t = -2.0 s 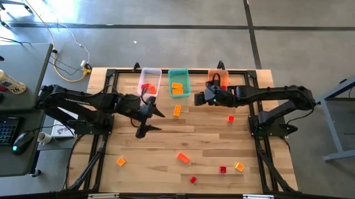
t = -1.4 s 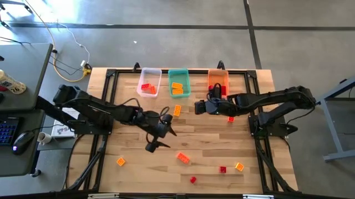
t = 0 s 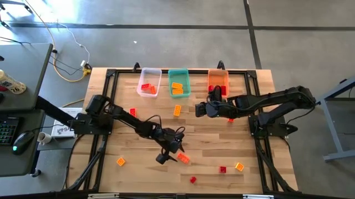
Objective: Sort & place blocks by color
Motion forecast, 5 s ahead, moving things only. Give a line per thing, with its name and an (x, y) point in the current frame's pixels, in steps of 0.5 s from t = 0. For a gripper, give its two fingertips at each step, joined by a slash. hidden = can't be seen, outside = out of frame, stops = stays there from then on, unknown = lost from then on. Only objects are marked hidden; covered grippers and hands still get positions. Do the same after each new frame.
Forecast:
long orange-red block: (183, 158) (183, 158) (183, 158) (183, 158) (184, 156) (184, 154) (179, 128) (173, 97) (162, 75) (155, 73) (155, 76)
robot's left gripper: (184, 153)/(177, 162) (185, 153)/(179, 162) (184, 152)/(178, 161) (183, 155)/(179, 160) (182, 156)/(179, 159) (182, 153)/(180, 156) (185, 132)/(184, 136) (175, 94)/(176, 98) (157, 73)/(159, 76) (149, 74)/(152, 76) (151, 77)/(154, 79)
robot's right gripper: (196, 105)/(202, 104) (196, 105)/(202, 104) (196, 105)/(202, 104) (196, 105)/(202, 104) (196, 105)/(202, 104) (196, 105)/(202, 104) (200, 101)/(207, 100) (204, 100)/(211, 99) (205, 100)/(211, 98) (212, 103)/(217, 100) (217, 108)/(223, 105)

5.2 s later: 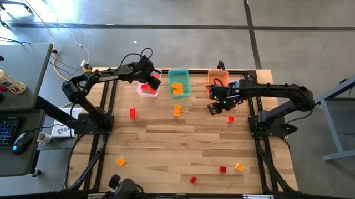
dark red square block: (223, 170) (223, 170) (223, 170) (223, 170) (223, 170) (223, 170) (222, 170) (219, 169) (216, 169) stops
robot's left gripper: (151, 78)/(154, 80) (149, 78)/(154, 82) (151, 74)/(157, 79) (152, 78)/(156, 84) (154, 85)/(158, 91) (155, 90)/(159, 97) (155, 91)/(159, 97) (155, 91)/(159, 98) (150, 91)/(154, 98) (145, 94)/(149, 101) (139, 94)/(144, 101)
robot's right gripper: (216, 111)/(223, 108) (217, 120)/(222, 117) (222, 136)/(227, 130) (230, 151)/(237, 145) (236, 166)/(241, 159) (237, 169)/(242, 162) (238, 170)/(243, 163) (236, 171)/(239, 168) (213, 167)/(216, 164) (196, 149)/(199, 146) (186, 128)/(188, 125)

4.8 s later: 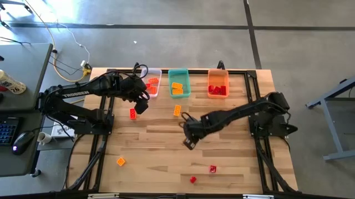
robot's right gripper: (190, 138)/(192, 136) (183, 118)/(185, 115) (179, 93)/(181, 91) (180, 83)/(182, 80) (180, 88)/(182, 86) (180, 87)/(184, 83) (182, 93)/(187, 89) (182, 121)/(187, 117) (191, 150)/(196, 145) (205, 167)/(209, 160) (211, 171)/(212, 162)

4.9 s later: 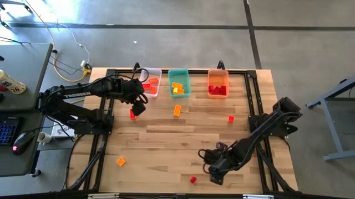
robot's left gripper: (138, 97)/(142, 104) (138, 97)/(142, 104) (138, 97)/(143, 104) (138, 97)/(143, 104) (138, 97)/(143, 104) (138, 97)/(142, 104) (138, 97)/(142, 104) (138, 97)/(142, 104) (138, 96)/(142, 103) (137, 97)/(142, 103) (132, 103)/(138, 108)
robot's right gripper: (210, 170)/(212, 161) (211, 172)/(212, 163) (212, 173)/(213, 165) (213, 173)/(215, 165) (212, 170)/(213, 166) (199, 155)/(202, 152) (200, 131)/(203, 128) (207, 107)/(210, 105) (217, 89)/(219, 86) stops

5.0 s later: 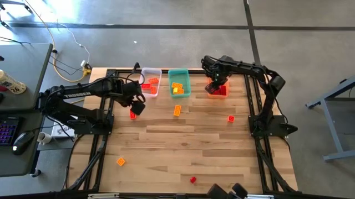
long red block: (133, 113) (133, 113) (133, 113) (133, 113) (133, 113) (134, 112) (135, 111) hidden (146, 82) stops
robot's left gripper: (132, 103)/(138, 108) (126, 108)/(134, 111) (127, 111)/(134, 113) (128, 112)/(136, 113) (129, 114)/(136, 114) (130, 112)/(135, 113) (141, 110)/(143, 110) (149, 91)/(150, 91) (144, 82)/(145, 83) (142, 82)/(145, 84) (143, 84)/(147, 86)
robot's right gripper: (216, 89)/(219, 86) (214, 91)/(218, 88) (211, 88)/(216, 84) (204, 81)/(209, 77) (205, 84)/(210, 79) (204, 85)/(209, 80) (202, 90)/(205, 84) (199, 95)/(202, 89) (192, 100)/(197, 96) (187, 110)/(193, 106) (186, 122)/(193, 119)

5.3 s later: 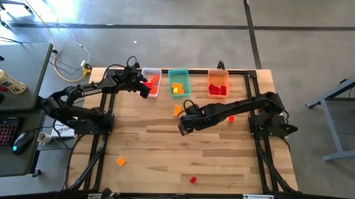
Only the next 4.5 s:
robot's right gripper: (188, 126)/(195, 124) (200, 129)/(207, 126) (215, 129)/(222, 126) (225, 125)/(232, 122) (228, 122)/(235, 120) (227, 120)/(235, 119) (227, 117)/(235, 117) (227, 120)/(234, 120) (226, 119)/(230, 119) (203, 112)/(206, 112)

